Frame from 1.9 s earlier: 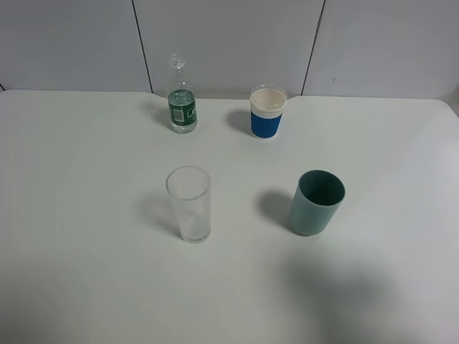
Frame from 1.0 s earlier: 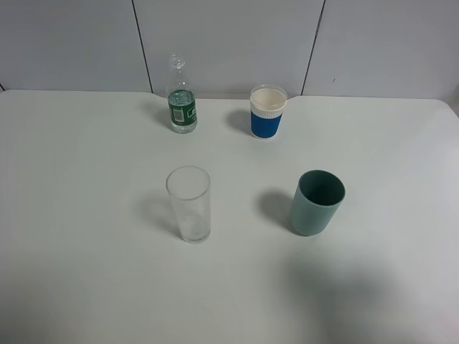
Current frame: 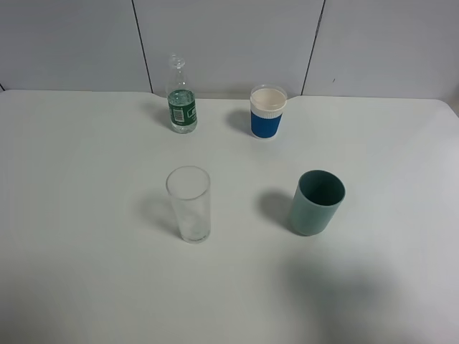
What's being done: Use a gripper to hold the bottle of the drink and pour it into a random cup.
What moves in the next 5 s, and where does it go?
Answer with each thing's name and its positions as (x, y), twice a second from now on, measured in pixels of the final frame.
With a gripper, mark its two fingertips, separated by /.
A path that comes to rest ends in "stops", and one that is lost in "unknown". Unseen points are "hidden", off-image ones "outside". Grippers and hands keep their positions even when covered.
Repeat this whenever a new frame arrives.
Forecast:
black robot gripper: outside outside outside outside outside outside (43, 166)/(0, 129) (86, 154)/(50, 115) (116, 148)/(82, 112) (135, 136)/(104, 103) (154, 123)/(125, 94)

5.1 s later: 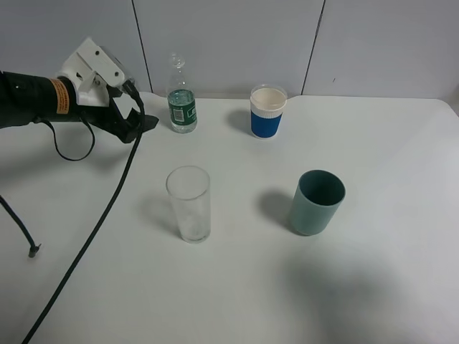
clear plastic bottle with green label: (181, 98) (181, 98) (181, 98) (181, 98) (181, 98) (181, 98) (181, 98) (181, 94) (176, 75) (161, 56) (151, 60)
black robot gripper: (158, 120)/(130, 92) (174, 117)/(145, 91) (186, 114)/(157, 90) (195, 110)/(168, 88) (200, 109)/(176, 89) (198, 110)/(180, 95) (197, 111)/(184, 99) (197, 107)/(183, 95) (192, 91)/(177, 78) (179, 75)/(159, 60) (170, 81)/(146, 56)

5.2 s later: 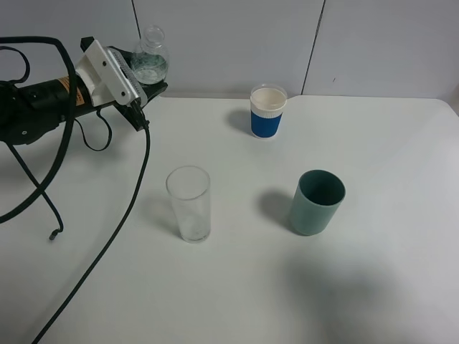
clear plastic bottle with green label: (149, 63) (153, 62) (147, 84) (142, 102) (137, 117) (133, 130) (129, 125) (127, 124) (126, 129) stops
black robot gripper: (168, 85)/(143, 57) (173, 77)/(146, 46) (166, 99)/(146, 65) (157, 119)/(144, 82) (147, 133)/(139, 96) (139, 145)/(137, 106) (133, 139)/(132, 99) (130, 138)/(130, 97) (127, 143)/(129, 102) (126, 146)/(129, 104) (125, 143)/(126, 101)

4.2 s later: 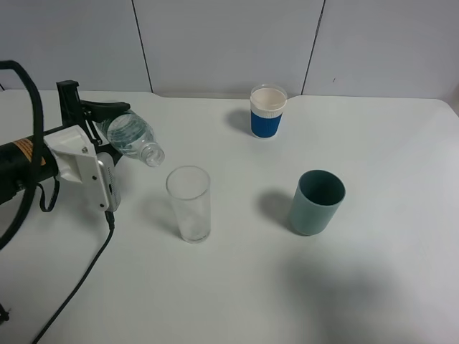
clear plastic bottle with green label: (126, 133) (126, 131) (125, 128) (124, 126) (126, 128) (128, 131) (127, 130) (124, 124) (126, 122) (130, 123) (134, 124)
black robot gripper: (127, 147)/(130, 106) (126, 145)/(128, 103) (124, 142)/(126, 100) (123, 140)/(123, 97) (124, 142)/(125, 100) (124, 145)/(126, 103) (123, 144)/(125, 101) (120, 138)/(122, 94) (122, 136)/(123, 91) (125, 137)/(127, 92) (129, 137)/(131, 92)

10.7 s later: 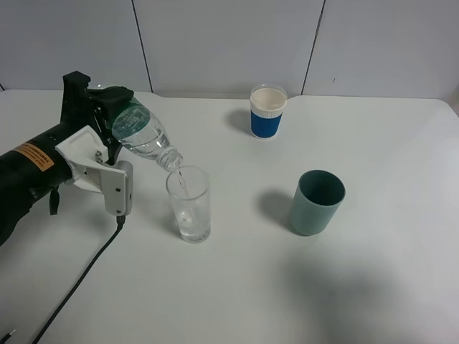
black robot gripper: (125, 137)/(134, 92) (125, 136)/(134, 92) (124, 136)/(135, 92) (124, 136)/(135, 92) (124, 136)/(135, 92) (124, 136)/(135, 92) (122, 132)/(133, 88) (120, 130)/(132, 85) stops

